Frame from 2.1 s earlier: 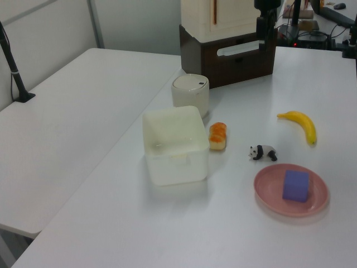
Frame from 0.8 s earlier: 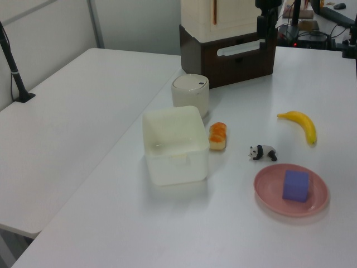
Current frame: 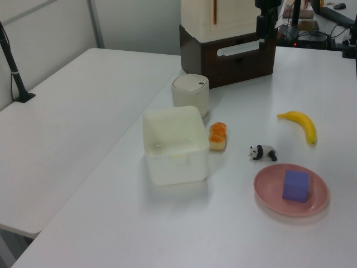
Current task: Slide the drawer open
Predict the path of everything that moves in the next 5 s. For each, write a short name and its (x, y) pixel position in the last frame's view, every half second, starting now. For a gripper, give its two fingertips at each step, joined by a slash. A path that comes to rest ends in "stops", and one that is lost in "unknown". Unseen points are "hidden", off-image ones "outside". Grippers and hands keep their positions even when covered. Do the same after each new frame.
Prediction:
gripper: (270, 37)/(263, 48) (269, 37)/(263, 48) (267, 41)/(264, 52) (257, 48)/(263, 58) (241, 49)/(249, 62) (232, 47)/(241, 61) (234, 45)/(243, 59) (235, 46)/(243, 60) (239, 50)/(245, 60) (240, 52)/(244, 58) (240, 50)/(243, 57)

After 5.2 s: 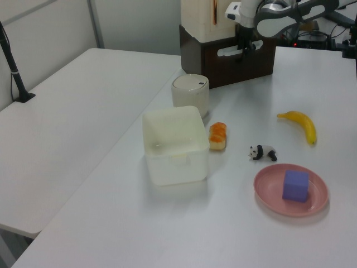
gripper: (240, 49)/(244, 56) (241, 47)/(244, 53) (242, 49)/(244, 53) (242, 51)/(244, 53) (243, 51)/(244, 53) (247, 55)/(249, 58) (249, 59)/(251, 61) (244, 59)/(249, 67) (241, 63)/(245, 74) (248, 55)/(247, 69) (254, 45)/(247, 56)

